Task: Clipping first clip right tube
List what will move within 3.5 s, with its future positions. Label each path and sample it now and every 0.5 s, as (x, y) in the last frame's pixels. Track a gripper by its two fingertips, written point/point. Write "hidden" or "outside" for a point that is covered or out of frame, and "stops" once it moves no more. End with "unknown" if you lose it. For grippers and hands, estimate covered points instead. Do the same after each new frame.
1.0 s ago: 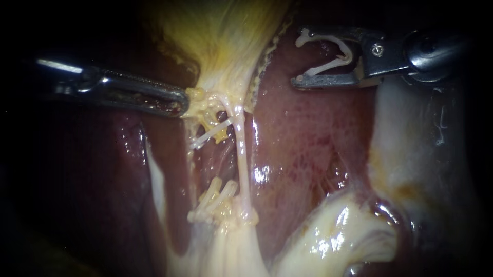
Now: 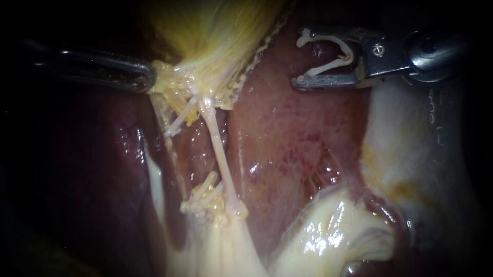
white surgical clip: (327, 53) (308, 102) (290, 142) (272, 161) (254, 181) (236, 201) (228, 208) (223, 212)
right gripper: (300, 32)/(293, 83) (281, 78)/(277, 130) (263, 122)/(260, 175) (245, 143)/(243, 193) (227, 165)/(226, 212) (210, 187)/(209, 231) (197, 210)/(198, 232) (190, 223)/(191, 232)

